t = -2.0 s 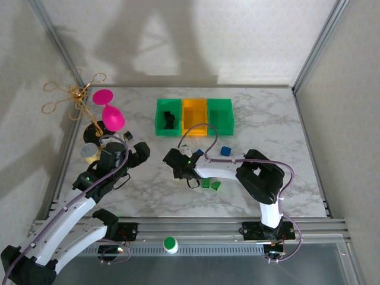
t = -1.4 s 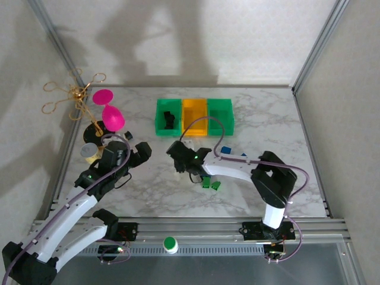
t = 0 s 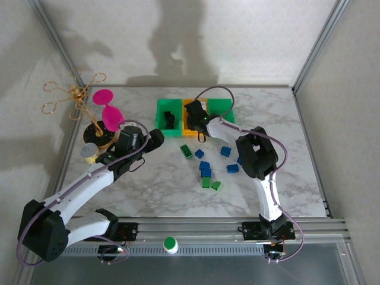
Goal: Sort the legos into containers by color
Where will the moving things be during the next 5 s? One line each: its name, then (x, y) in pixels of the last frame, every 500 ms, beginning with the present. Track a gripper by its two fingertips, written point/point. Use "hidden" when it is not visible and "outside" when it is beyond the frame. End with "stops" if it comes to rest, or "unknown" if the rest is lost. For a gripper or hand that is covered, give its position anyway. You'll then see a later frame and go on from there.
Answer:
robot's left gripper: (141, 143)/(159, 134) (141, 142)/(159, 133) (138, 150)/(156, 142) (137, 153)/(154, 144) (137, 155)/(154, 146) (138, 154)/(155, 145) (144, 146)/(161, 137) (147, 144)/(164, 135) (147, 143)/(164, 135) stops
robot's right gripper: (193, 122)/(199, 122) (192, 121)/(199, 121) (183, 147)/(194, 145) (182, 154)/(192, 150) (183, 153)/(189, 151) (184, 146)/(189, 145) (193, 127)/(198, 127) (194, 117)/(199, 118) (193, 116)/(199, 117) (190, 116)/(198, 116) (189, 114)/(199, 114)

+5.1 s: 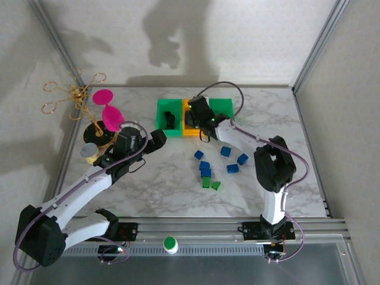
green lego block: (206, 182) (206, 182) hidden hidden hidden hidden hidden hidden hidden hidden (192, 117)
robot's left gripper: (145, 142)/(162, 134) (151, 155)/(168, 150) (150, 165)/(166, 158) (148, 166)/(165, 159) (146, 166)/(163, 159) (146, 166)/(163, 159) (146, 161)/(164, 154) (152, 148)/(169, 141) (153, 145)/(171, 139) stops
robot's right gripper: (190, 116)/(200, 117) (200, 153)/(212, 153) (201, 180)/(213, 179) (199, 181)/(210, 180) (198, 182)/(207, 181) (197, 181)/(204, 180) (194, 145)/(201, 145) (191, 119)/(198, 120) (191, 118)/(198, 118) (189, 116)/(197, 116) (194, 115)/(204, 116)

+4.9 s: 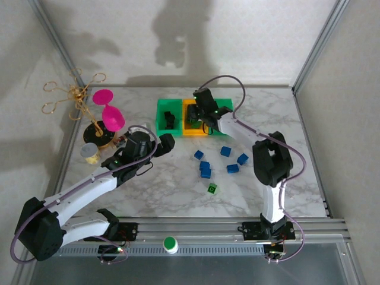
small green lego brick: (212, 188) hidden hidden hidden hidden hidden hidden hidden hidden (189, 126) (189, 126)
robot's left gripper: (153, 144)/(170, 137) (156, 153)/(173, 148) (156, 164)/(173, 160) (155, 165)/(172, 160) (154, 166)/(172, 161) (151, 157)/(169, 152) (146, 149)/(164, 142) (146, 145)/(164, 138) stops
robot's right gripper: (191, 111)/(200, 111) (201, 146)/(213, 146) (207, 181)/(222, 183) (206, 185)/(217, 188) (209, 185)/(215, 186) (202, 161)/(209, 162) (196, 131)/(202, 131) (193, 124)/(199, 125) (189, 118)/(195, 118) (188, 112)/(197, 112) (194, 113)/(206, 113)

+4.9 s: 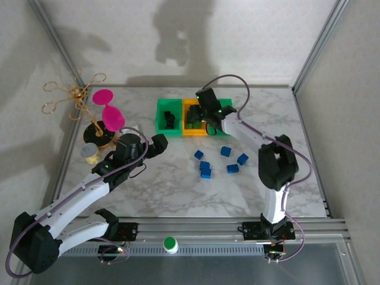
blue lego brick: (205, 173) (205, 173) (205, 173) hidden hidden hidden hidden hidden hidden (218, 122) (218, 122)
robot's left gripper: (146, 144)/(163, 137) (155, 155)/(172, 150) (152, 161)/(169, 155) (151, 161)/(167, 155) (151, 161)/(167, 155) (153, 158)/(170, 152) (162, 146)/(180, 141) (167, 144)/(185, 139) stops
robot's right gripper: (193, 112)/(204, 112) (202, 149)/(216, 149) (202, 170)/(216, 171) (201, 173)/(212, 174) (204, 172)/(213, 173) (212, 154)/(221, 156) (221, 126)/(230, 129) (216, 118)/(224, 119) (214, 115)/(224, 117) (215, 112)/(225, 114) (225, 129)/(237, 132)

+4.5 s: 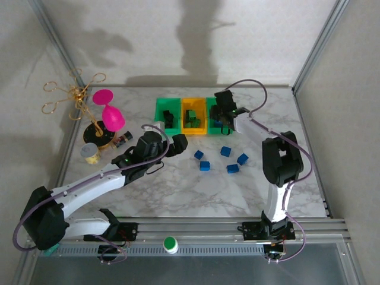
robot's left gripper: (166, 142)/(184, 137) (165, 144)/(182, 140) (167, 154)/(184, 150) (167, 154)/(184, 150) (166, 154)/(184, 150) (166, 154)/(183, 150) (167, 152)/(185, 148) (170, 141)/(189, 137) (168, 138)/(186, 133) (166, 137)/(184, 132) (165, 136)/(183, 131)
robot's right gripper: (215, 112)/(225, 114) (225, 129)/(236, 132) (230, 162)/(243, 166) (226, 169)/(241, 172) (223, 168)/(236, 169) (225, 168)/(235, 169) (223, 157)/(233, 158) (222, 137)/(233, 139) (216, 116)/(226, 117) (213, 113)/(223, 114) (213, 113)/(224, 115)

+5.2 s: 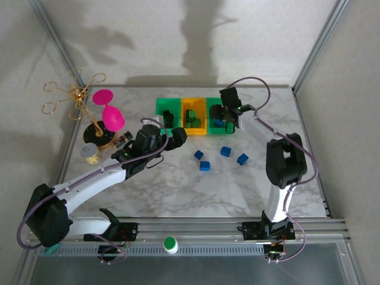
robot's left gripper: (165, 136)/(183, 131) (169, 144)/(186, 140) (168, 148)/(185, 143) (165, 148)/(183, 142) (160, 151)/(177, 145) (160, 150)/(177, 145) (160, 150)/(177, 145) (161, 149)/(179, 143) (166, 139)/(184, 135) stops
robot's right gripper: (215, 113)/(227, 114) (226, 138)/(238, 140) (223, 147)/(235, 148) (217, 144)/(229, 144) (213, 151)/(225, 150) (214, 157)/(223, 155) (216, 158)/(223, 157) (218, 136)/(224, 136) (217, 116)/(223, 116) (215, 114)/(223, 114) (217, 105)/(227, 106)

